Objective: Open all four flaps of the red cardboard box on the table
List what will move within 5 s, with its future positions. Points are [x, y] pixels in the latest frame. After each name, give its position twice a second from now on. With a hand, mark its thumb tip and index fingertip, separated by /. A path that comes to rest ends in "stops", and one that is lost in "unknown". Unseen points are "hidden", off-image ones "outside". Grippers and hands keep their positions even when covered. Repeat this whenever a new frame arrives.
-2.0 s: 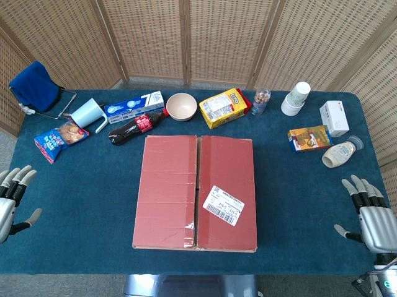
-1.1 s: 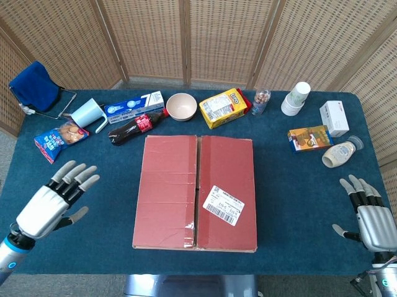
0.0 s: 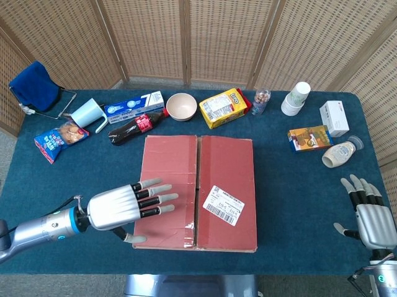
left robot hand: [146, 239]/[174, 207] [168, 238]/[196, 210] [175, 238]/[200, 210] [182, 237]/[208, 210] [191, 239]/[216, 210] [193, 239]/[215, 210] [197, 239]/[220, 210] [197, 238]/[220, 209] [189, 235]/[209, 205] [169, 230]/[188, 200] [138, 228]/[156, 194]

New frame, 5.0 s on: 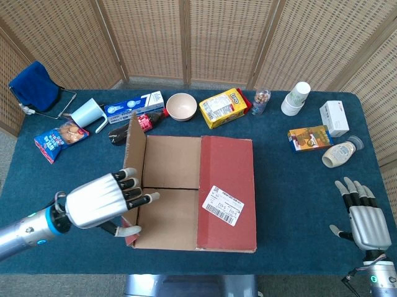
red cardboard box: [191, 191] [174, 193] [168, 193] stops
left robot hand: [140, 228]/[159, 195] [110, 221]/[124, 187] [91, 212]/[100, 179] [65, 194]/[64, 163] [37, 200]/[35, 170] [32, 203]/[30, 170] [34, 205]/[31, 173] [37, 207]/[35, 174] [37, 207]/[35, 174] [39, 205]/[38, 172] [42, 203]/[40, 170]
right robot hand: [331, 226]/[336, 181] [329, 227]/[334, 183] [327, 227]/[331, 183] [326, 228]/[329, 184] [321, 228]/[319, 184] [315, 213]/[301, 170] [274, 213]/[247, 171] [255, 225]/[220, 192] [234, 225]/[196, 197] [223, 223]/[184, 199] [214, 213]/[181, 197]

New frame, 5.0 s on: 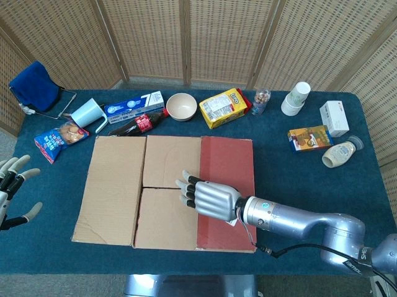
red cardboard box: [168, 193] [168, 193] [169, 193] [169, 193] [176, 192] [194, 190] [203, 189] [194, 192] [190, 192] stops
left robot hand: [42, 203]/[40, 170] [40, 202]/[38, 169] [40, 202]/[39, 169] [41, 203]/[40, 171] [42, 205]/[41, 172] [44, 206]/[44, 174] [47, 207]/[48, 175] [50, 207]/[51, 176] [51, 207]/[52, 176] [55, 207]/[58, 176] [56, 209]/[59, 176]
right robot hand: [214, 213]/[181, 197] [212, 212]/[186, 198] [213, 212]/[188, 198] [223, 202]/[199, 186] [248, 184]/[225, 162] [282, 164]/[259, 138] [312, 156]/[286, 123] [323, 161]/[282, 100] [323, 167]/[297, 112] [311, 189]/[287, 151] [280, 190]/[258, 162]

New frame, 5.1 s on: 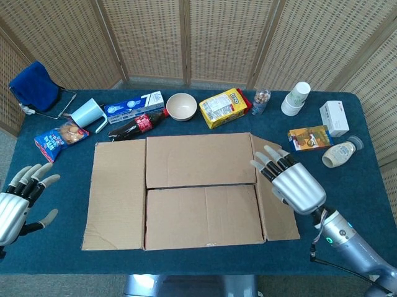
red cardboard box: [190, 192] [190, 192] [190, 192] [190, 192] [190, 192] [190, 192] [190, 192] [190, 183] [190, 178] [190, 182] [190, 183]
left robot hand: [56, 210]/[60, 176] [56, 210]/[58, 176] [53, 209]/[55, 174] [53, 208]/[55, 173] [52, 207]/[54, 173] [51, 207]/[53, 173] [51, 207]/[53, 173] [50, 207]/[51, 172] [51, 207]/[53, 172] [50, 206]/[52, 172] [56, 207]/[59, 173]
right robot hand: [273, 189]/[251, 162] [247, 194]/[226, 159] [232, 193]/[211, 160] [228, 189]/[206, 157] [226, 183]/[204, 150] [226, 168]/[206, 131] [226, 140]/[210, 100] [222, 116]/[208, 75] [225, 116]/[213, 75] [224, 120]/[212, 81] [233, 116]/[219, 75]

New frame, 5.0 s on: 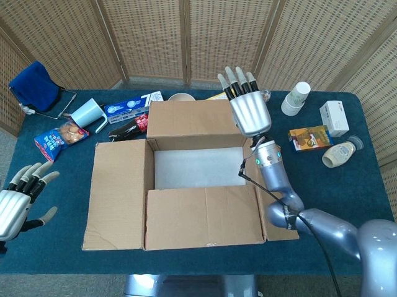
left robot hand: [56, 207]/[59, 173] [75, 205]/[82, 172] [107, 200]/[120, 166] [130, 201]/[146, 167] [153, 202]/[170, 169] [174, 201]/[188, 171] [190, 208]/[204, 181] [192, 211]/[206, 183] [191, 215]/[206, 186] [189, 227]/[208, 195] [187, 247]/[214, 213]
right robot hand: [233, 116]/[219, 75] [269, 133]/[252, 92] [305, 173]/[292, 131] [334, 193]/[329, 148] [354, 212]/[359, 166] [360, 213]/[368, 167] [359, 213]/[367, 166] [357, 214]/[364, 167] [355, 214]/[362, 167] [353, 215]/[359, 168] [352, 215]/[357, 169]

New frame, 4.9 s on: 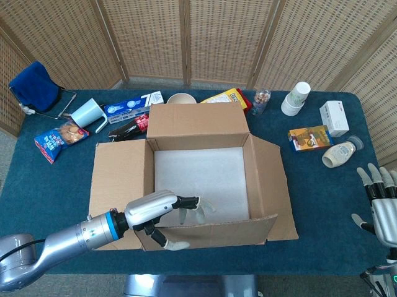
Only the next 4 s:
red cardboard box: [190, 183] [190, 183] [190, 185] [191, 191] [192, 198] stops
left robot hand: [189, 244]/[214, 210] [181, 258]/[212, 224] [179, 264]/[212, 232] [182, 273]/[217, 241] [189, 277]/[223, 248] [197, 284]/[229, 257] [175, 249]/[200, 218] [124, 210]/[137, 177] [86, 201]/[91, 168]
right robot hand: [352, 215]/[358, 168] [350, 216]/[355, 170] [349, 217]/[352, 171] [348, 217]/[351, 171] [348, 217]/[351, 171] [348, 217]/[351, 171] [347, 217]/[349, 172] [345, 218]/[347, 172] [344, 219]/[346, 173]

